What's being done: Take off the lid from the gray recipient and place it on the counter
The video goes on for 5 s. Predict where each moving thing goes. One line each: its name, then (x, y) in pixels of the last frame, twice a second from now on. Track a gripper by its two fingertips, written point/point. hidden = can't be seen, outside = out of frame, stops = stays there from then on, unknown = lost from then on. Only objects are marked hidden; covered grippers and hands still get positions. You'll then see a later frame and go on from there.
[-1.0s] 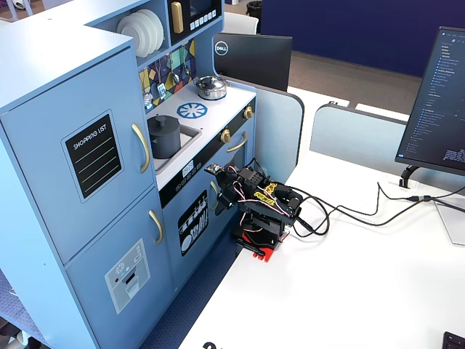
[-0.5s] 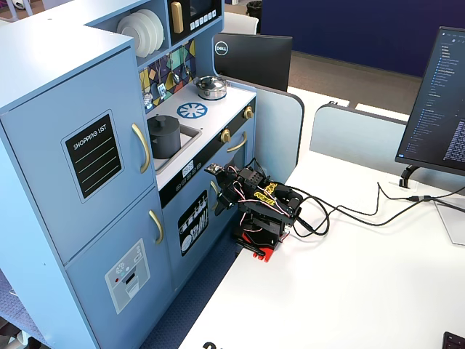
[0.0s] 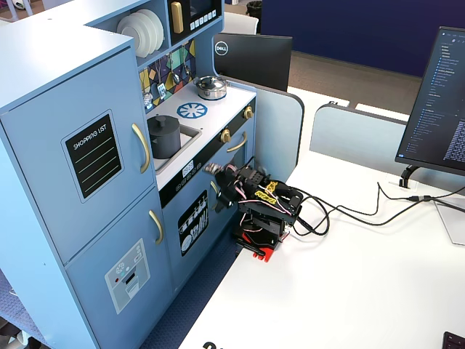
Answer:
gray round lid: (163, 124) (163, 124) (163, 124) (163, 124) (163, 124) (162, 124) (165, 112) (187, 97) (200, 108) (201, 113) (202, 118)
black robot gripper: (216, 212)/(218, 210) (188, 156)/(198, 148) (173, 132)/(185, 122) (161, 129)/(174, 119) (155, 128)/(165, 118) (154, 125)/(160, 118) (159, 110)/(164, 106) (184, 94)/(188, 91) (195, 105)/(201, 103) (195, 109)/(203, 107) (195, 114)/(205, 111)

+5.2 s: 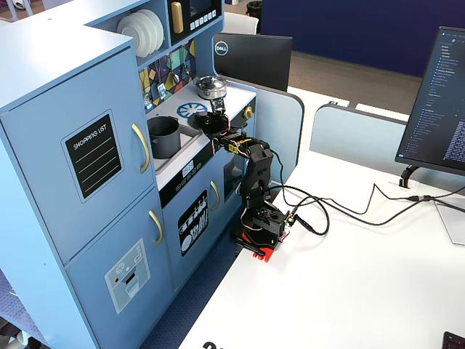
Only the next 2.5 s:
black robot gripper: (195, 116)/(206, 113) (193, 109)/(205, 108) (196, 131)/(204, 129) (207, 182)/(210, 179) (215, 208)/(217, 205) (218, 213)/(220, 211)

